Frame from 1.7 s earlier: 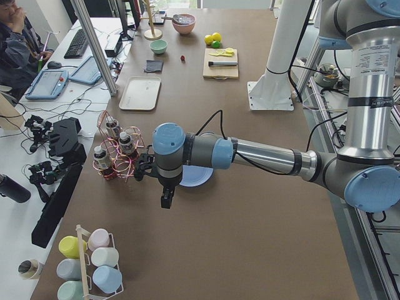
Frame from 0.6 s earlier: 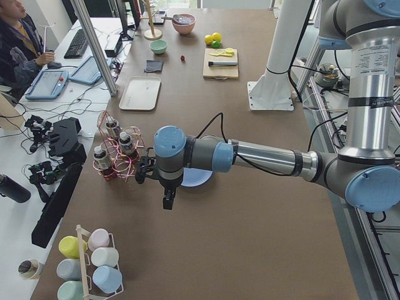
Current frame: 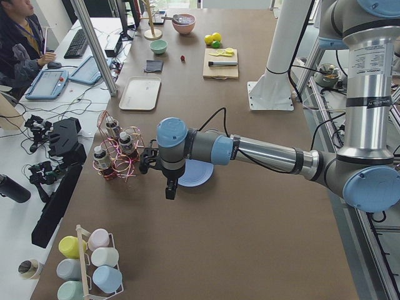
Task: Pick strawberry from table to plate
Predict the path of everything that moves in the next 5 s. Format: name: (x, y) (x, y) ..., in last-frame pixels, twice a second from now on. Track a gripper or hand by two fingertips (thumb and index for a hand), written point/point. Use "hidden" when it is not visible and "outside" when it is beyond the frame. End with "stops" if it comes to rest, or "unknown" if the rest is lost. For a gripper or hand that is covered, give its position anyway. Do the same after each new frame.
blue plate: (193, 169) (193, 169) (193, 169) (192, 168) (192, 167) (190, 165) (186, 162) (187, 149) (189, 132) (192, 115) (194, 97)
left gripper: (170, 199)/(171, 196) (171, 197)/(171, 194) (171, 194)/(172, 191) (174, 193)/(174, 190) (177, 193)/(178, 190) (179, 192)/(180, 189) (179, 189)/(180, 186) (180, 176)/(182, 173) (186, 155)/(187, 152) (193, 133)/(194, 130) (201, 110)/(201, 108)
human hand on the left: (50, 54)/(56, 56) (50, 54)/(56, 56) (50, 54)/(56, 56) (50, 54)/(56, 56) (50, 54)/(56, 56) (50, 54)/(56, 56) (50, 54)/(56, 56) (49, 54)/(55, 56) (41, 46)/(48, 46) (31, 37)/(38, 33) (21, 27)/(29, 21)

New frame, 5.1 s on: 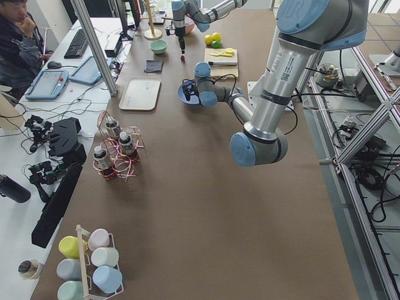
red strawberry: (182, 58) (182, 58) (182, 58) (181, 58) (180, 57) (182, 61) (193, 75) (203, 88) hidden hidden hidden
left gripper: (202, 104)/(203, 102) (206, 105)/(207, 102) (209, 105)/(209, 102) (208, 105)/(209, 102) (207, 105)/(208, 102) (203, 108)/(203, 105) (189, 118)/(189, 115) (175, 128)/(175, 126) (172, 132)/(172, 129) (172, 133)/(172, 130) (170, 140)/(169, 138)
right gripper: (183, 54)/(183, 51) (183, 58)/(183, 55) (183, 60)/(183, 57) (181, 59)/(181, 56) (180, 59)/(180, 56) (182, 62)/(182, 59) (193, 76)/(193, 73) (203, 89)/(203, 87) (205, 93)/(205, 90) (205, 94)/(205, 91) (199, 80)/(199, 78)

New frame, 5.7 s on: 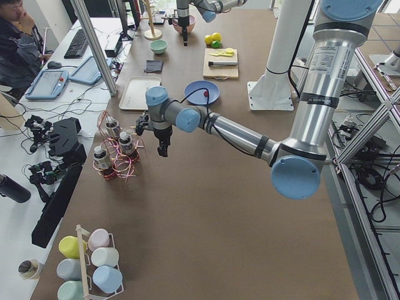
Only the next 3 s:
left gripper: (165, 157)/(161, 155) (168, 175)/(163, 173) (170, 193)/(166, 191) (173, 211)/(169, 210) (174, 213)/(170, 212) stops
right gripper: (186, 46)/(186, 44) (188, 35)/(188, 32) (191, 23)/(191, 21) (194, 12)/(194, 10) stops
human hand on the left: (18, 17)/(23, 11) (18, 17)/(23, 11) (19, 16)/(23, 10) (19, 16)/(23, 9) (26, 28)/(31, 24) (34, 40)/(40, 40) (42, 53)/(48, 56)

